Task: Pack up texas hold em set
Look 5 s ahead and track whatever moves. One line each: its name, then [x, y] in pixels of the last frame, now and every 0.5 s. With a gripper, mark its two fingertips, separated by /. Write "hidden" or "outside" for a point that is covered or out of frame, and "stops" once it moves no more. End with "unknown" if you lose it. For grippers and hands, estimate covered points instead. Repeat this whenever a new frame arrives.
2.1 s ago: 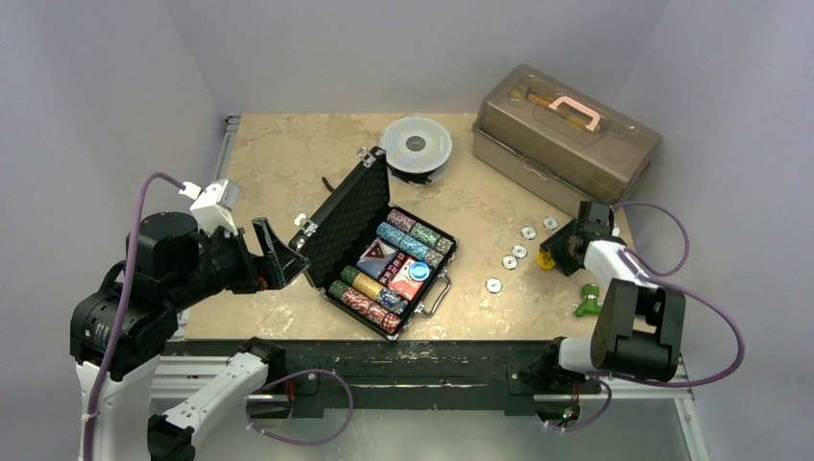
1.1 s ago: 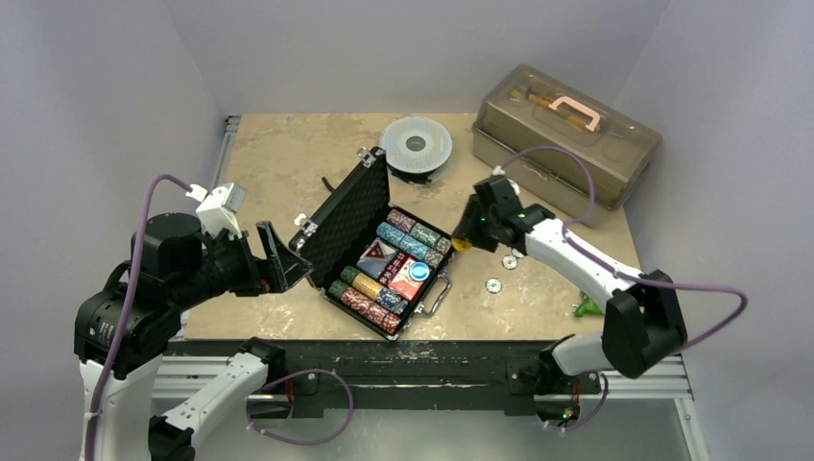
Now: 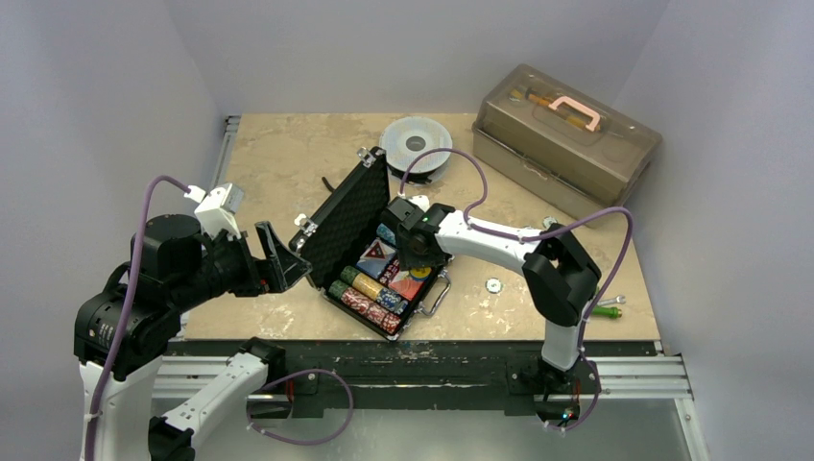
white poker chip: hidden hidden [510, 262] [510, 262] [510, 262] [509, 262] [507, 261] [503, 262] [497, 272] [492, 283] [493, 284]
robot's left gripper: [279, 268]/[311, 266] [279, 268]/[311, 265] [293, 256]/[323, 251] [301, 249]/[329, 243] [296, 253]/[324, 245] [297, 254]/[324, 246] [297, 254]/[324, 246] [298, 254]/[326, 245] [303, 252]/[330, 244] stops
robot's right gripper: [410, 267]/[427, 264] [405, 262]/[433, 257] [490, 269]/[518, 276] [498, 262]/[521, 272] [498, 254]/[517, 263] [499, 256]/[514, 263] [501, 256]/[512, 261] [499, 255]/[508, 258] [492, 271]/[501, 274] [486, 278]/[496, 280] [489, 283]/[499, 285]

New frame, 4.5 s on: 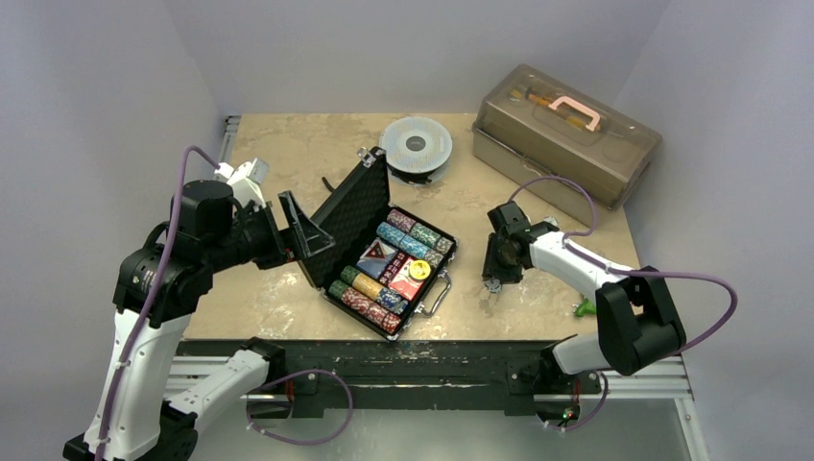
white poker chip: hidden hidden hidden hidden [519, 251] [519, 251] [519, 251] [519, 251] [516, 252] [488, 247] [460, 238]
robot's right gripper: [486, 278]/[496, 280] [489, 283]/[499, 285] [489, 283]/[499, 285] [488, 268]/[508, 273] [505, 243]/[527, 251] [509, 243]/[526, 250] [512, 245]/[526, 250] [513, 246]/[526, 251] [514, 248]/[524, 252] [512, 249]/[519, 251] [481, 239]/[504, 244]

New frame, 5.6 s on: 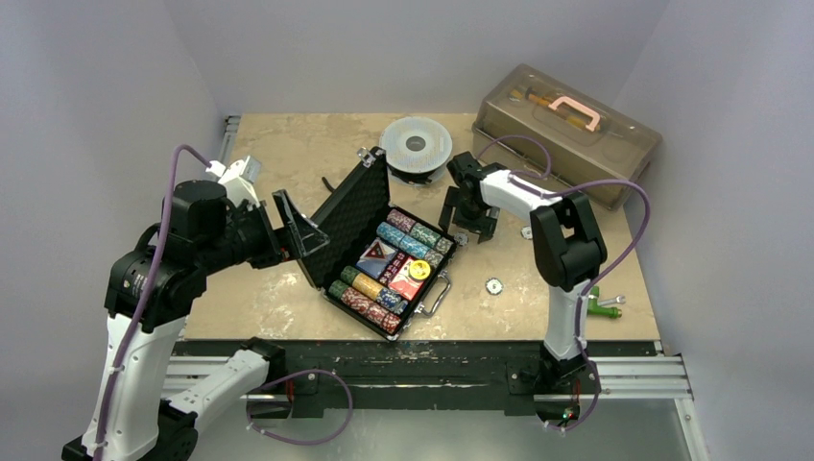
white poker chip: [460, 238] [460, 238] [460, 238] [464, 239] [473, 245] [483, 251] [490, 253] stops
robot's right gripper: [447, 233]/[475, 241] [448, 235]/[465, 242] [451, 237]/[465, 243] [457, 238]/[466, 242] [475, 249]/[484, 252] [477, 251]/[487, 253] [482, 250]/[486, 250] [482, 248]/[498, 251] stops

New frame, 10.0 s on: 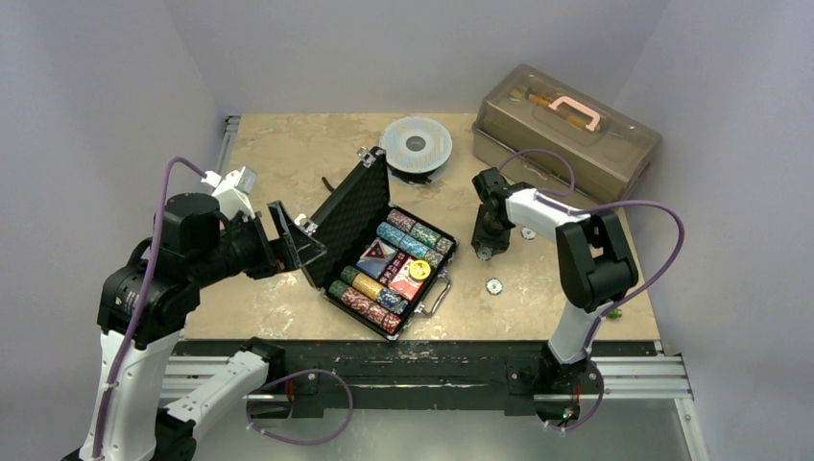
white poker chip: [485, 252] [489, 258] [497, 279] [496, 287] stops
robot's right gripper: [479, 250]/[488, 253] [483, 254]/[493, 256] [492, 279]/[502, 280] [487, 283]/[504, 286] [508, 228]/[531, 241] [517, 217]/[537, 231] [519, 222]/[537, 235] [521, 224]/[536, 235] [523, 226]/[536, 235] stops

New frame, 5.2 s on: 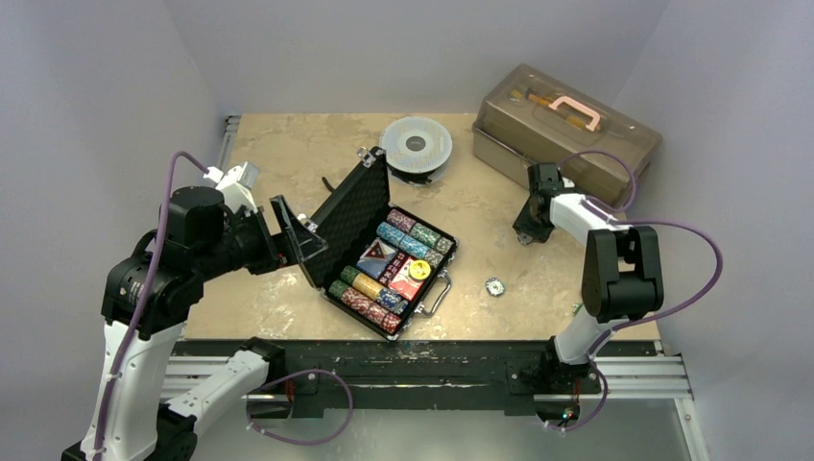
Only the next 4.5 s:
white poker chip: [524, 238] [504, 260] [495, 275] [497, 282] stops
robot's right gripper: [521, 233]/[530, 237] [493, 258]/[503, 261] [492, 279]/[502, 281] [490, 282]/[502, 284] [493, 263]/[521, 272] [535, 226]/[560, 247] [542, 219]/[561, 235] [544, 219]/[561, 232] [545, 219]/[560, 230] [546, 219]/[556, 226]

